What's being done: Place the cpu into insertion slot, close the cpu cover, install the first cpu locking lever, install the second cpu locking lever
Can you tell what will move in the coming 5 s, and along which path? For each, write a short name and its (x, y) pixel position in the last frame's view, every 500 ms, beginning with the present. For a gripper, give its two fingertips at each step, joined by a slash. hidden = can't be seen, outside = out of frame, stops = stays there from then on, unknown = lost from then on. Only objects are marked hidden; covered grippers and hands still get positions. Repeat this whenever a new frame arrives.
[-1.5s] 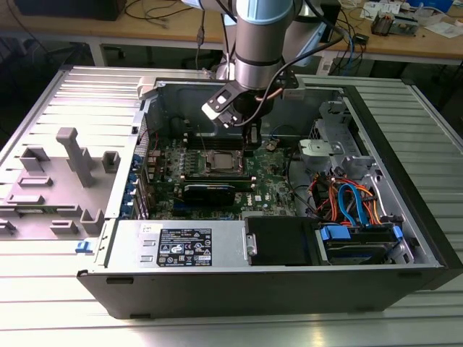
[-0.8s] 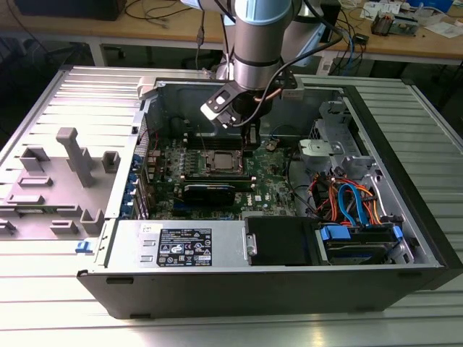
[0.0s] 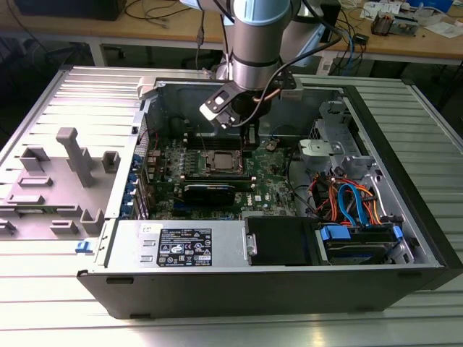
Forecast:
first metal cpu locking lever: (241, 158) (240, 158) (239, 158) (239, 158) (239, 158) (239, 158) (238, 158) (236, 158) (232, 160) (228, 162) (224, 164)
gripper: (246, 156)/(245, 155) (245, 156)/(245, 155) (244, 156)/(244, 155) (244, 156)/(244, 156) (244, 157)/(244, 156) (244, 157)/(244, 156) (244, 157)/(244, 156) (241, 157)/(241, 156) (229, 157)/(229, 156) (225, 157)/(225, 156) (220, 157)/(220, 156)

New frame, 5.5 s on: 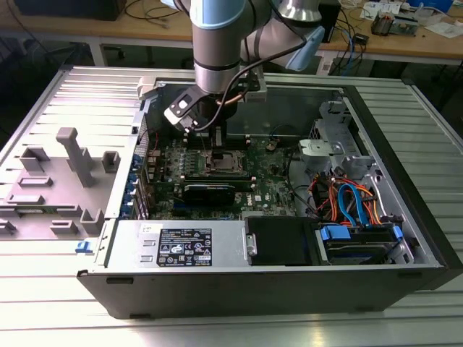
gripper: (217, 158)/(217, 157) (215, 159)/(215, 158) (215, 160)/(215, 160) (215, 157)/(215, 156) (222, 157)/(222, 156) (224, 157)/(224, 156) (224, 157)/(224, 156) (224, 157)/(224, 156) (225, 156)/(224, 156) (225, 150)/(225, 149) (225, 149)/(225, 149)

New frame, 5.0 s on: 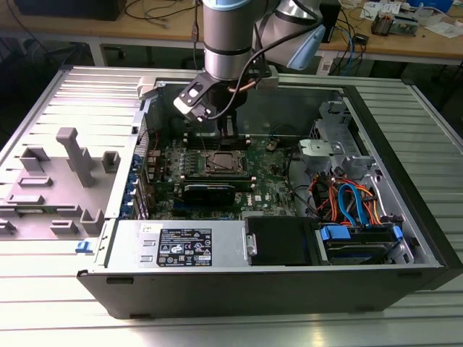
gripper: (225, 149)/(225, 149) (225, 146)/(225, 146) (225, 144)/(225, 144) (225, 144)/(225, 144) (225, 144)/(225, 144) (225, 145)/(225, 144) (224, 143)/(223, 143) (221, 141)/(221, 140) stops

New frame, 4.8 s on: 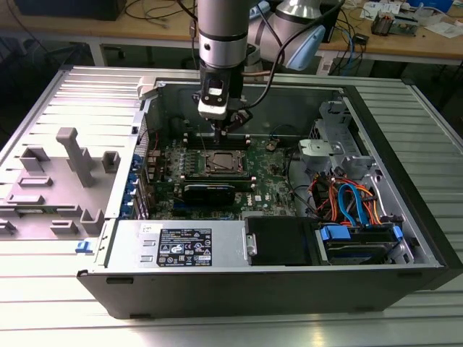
gripper: (221, 140)/(220, 140) (216, 140)/(215, 140) (213, 140)/(212, 140) (213, 140)/(212, 140) (213, 140)/(212, 140) (213, 140)/(212, 140) (213, 140)/(212, 140) (213, 140)/(212, 140) (212, 140)/(211, 139) (208, 139)/(207, 139) (206, 139)/(205, 139)

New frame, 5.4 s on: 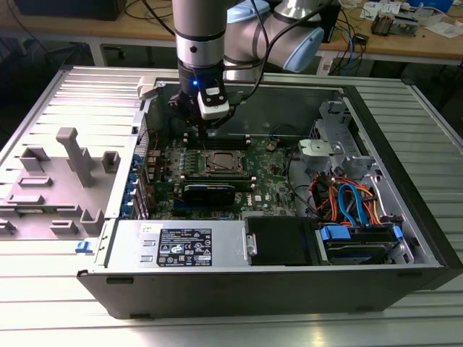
gripper: (204, 139)/(203, 139) (199, 139)/(199, 139) (197, 139)/(196, 139) (194, 139)/(193, 139) (193, 136)/(192, 136) (193, 135)/(192, 135) (193, 134)/(192, 134) (193, 133)/(192, 133) (195, 132)/(194, 132) (200, 132)/(199, 132) (204, 132)/(203, 132)

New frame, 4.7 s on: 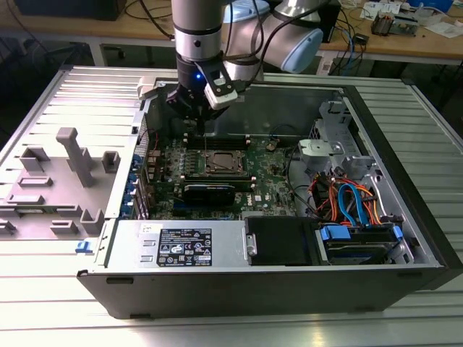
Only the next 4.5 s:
second metal cpu locking lever: (205, 140) (213, 142) (217, 143) stops
gripper: (201, 132)/(200, 132) (205, 132)/(204, 132) (206, 134)/(205, 134) (208, 135)/(207, 135) (212, 135)/(212, 136) stops

